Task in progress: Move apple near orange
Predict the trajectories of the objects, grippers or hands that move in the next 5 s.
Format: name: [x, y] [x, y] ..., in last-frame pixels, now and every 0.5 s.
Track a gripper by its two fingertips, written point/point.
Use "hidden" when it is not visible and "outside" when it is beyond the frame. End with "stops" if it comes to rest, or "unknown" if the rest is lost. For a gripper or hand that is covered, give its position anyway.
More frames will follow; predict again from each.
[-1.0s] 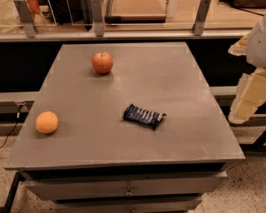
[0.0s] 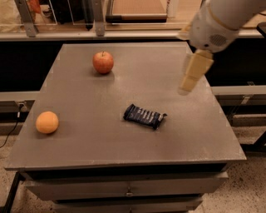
red apple: [103, 63] [103, 63] [103, 63] [103, 63] [103, 63] [103, 63] [103, 63] [102, 63] [101, 63] [103, 66] [98, 69]
robot gripper: [183, 92]/[179, 36] [152, 75]/[153, 26] [128, 64]/[139, 23] [112, 62]/[129, 29] [102, 64]/[119, 34] [95, 68]/[113, 40] [92, 72]/[108, 45] [94, 70]/[103, 54] [96, 70]/[100, 56] [99, 73]/[102, 57] [96, 78]/[98, 59]

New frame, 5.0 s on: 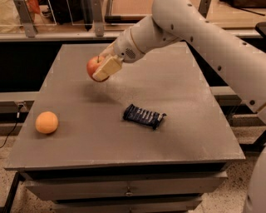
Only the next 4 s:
red apple: [98, 69] [85, 81] [78, 92] [74, 100] [74, 103] [72, 101] [73, 104] stops
robot gripper: [96, 78]/[98, 59] [86, 91]/[84, 68] [80, 103]/[76, 78] [77, 111]/[72, 86] [76, 114]/[71, 89] [74, 112]/[69, 86] [82, 122]/[74, 75] [90, 119]/[83, 70] [102, 107]/[98, 57]

